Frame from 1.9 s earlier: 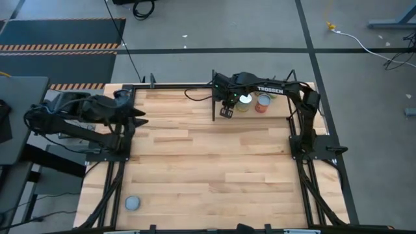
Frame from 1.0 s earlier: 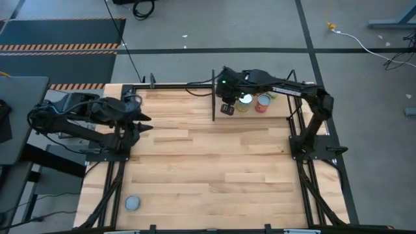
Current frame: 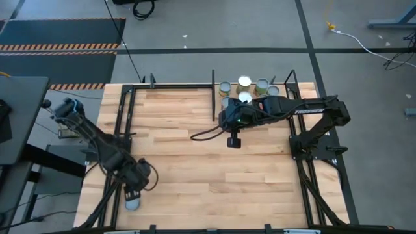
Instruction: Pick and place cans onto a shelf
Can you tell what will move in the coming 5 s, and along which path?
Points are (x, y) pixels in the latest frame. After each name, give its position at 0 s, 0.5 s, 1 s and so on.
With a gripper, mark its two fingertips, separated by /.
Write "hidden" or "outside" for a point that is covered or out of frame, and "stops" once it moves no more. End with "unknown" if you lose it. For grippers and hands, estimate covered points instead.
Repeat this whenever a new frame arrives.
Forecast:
short teal can: (133, 203) hidden hidden hidden hidden hidden (181, 190) (206, 190) (236, 191) (245, 191) (245, 191)
robot's left gripper: (134, 181)/(135, 188) (125, 206)/(128, 211) (128, 223)/(128, 224) (128, 218)/(130, 220) (130, 205)/(130, 206) (165, 196)/(165, 196) (170, 191)/(170, 191) (182, 187)/(182, 187) (203, 183)/(203, 185) (191, 175)/(193, 187) (192, 168)/(196, 181)
robot's right gripper: (221, 127)/(221, 127) (224, 142)/(224, 142) (247, 180)/(247, 180) (252, 186)/(252, 186) (251, 184)/(251, 184) (250, 183)/(250, 183) (244, 173)/(244, 171) (240, 170)/(240, 167) (238, 188)/(236, 177) (252, 201)/(241, 185) (251, 196)/(240, 182)

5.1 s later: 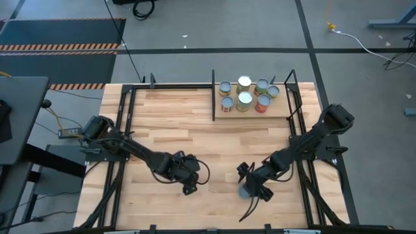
short teal can: (245, 191) (228, 200) (226, 201) (225, 200) hidden hidden hidden hidden hidden hidden hidden
robot's left gripper: (192, 167)/(196, 180) (188, 164)/(192, 177) (182, 162)/(187, 174) (179, 161)/(184, 174) (178, 160)/(183, 173) (173, 136)/(177, 149) (186, 126)/(189, 139) (187, 116)/(192, 127) (186, 117)/(192, 128) stops
robot's right gripper: (251, 196)/(239, 183) (246, 203)/(236, 189) (235, 211)/(223, 197) (227, 208)/(216, 193) (227, 207)/(218, 194) (236, 192)/(232, 179) (274, 128)/(280, 116) (274, 113)/(277, 102) stops

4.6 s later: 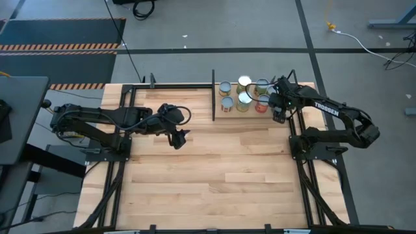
robot's left gripper: (184, 119)/(190, 130) (184, 119)/(190, 130) (185, 120)/(190, 131) (186, 121)/(191, 132) (179, 115)/(183, 126) (197, 120)/(195, 127) (195, 103)/(195, 104) (195, 101)/(195, 102) (195, 110)/(195, 111) (195, 120)/(195, 121) (182, 104)/(182, 105)
robot's right gripper: (275, 114)/(280, 103) (275, 112)/(280, 101) (275, 112)/(281, 101) (275, 109)/(282, 97) (267, 114)/(275, 104) (244, 128)/(245, 125) (255, 119)/(253, 115) (256, 117)/(254, 113) (256, 118)/(254, 113) (255, 111)/(253, 107) (267, 114)/(266, 110)

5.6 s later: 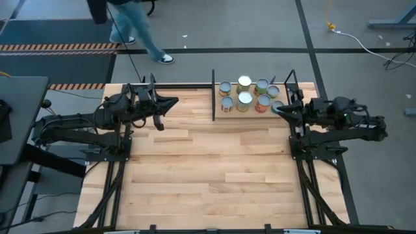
robot's left gripper: (179, 99)/(179, 100) (170, 105)/(171, 106) (160, 114)/(160, 115) (160, 124)/(161, 125) (160, 125)/(160, 126) (162, 130)/(162, 131) (163, 132)/(163, 133) (162, 134)/(162, 135) (159, 145)/(159, 146) stops
robot's right gripper: (276, 113)/(275, 108) (275, 118)/(275, 114) (267, 129)/(266, 125) (266, 128)/(266, 124) (264, 128)/(264, 124) (263, 130)/(263, 126) (258, 132)/(258, 129) stops

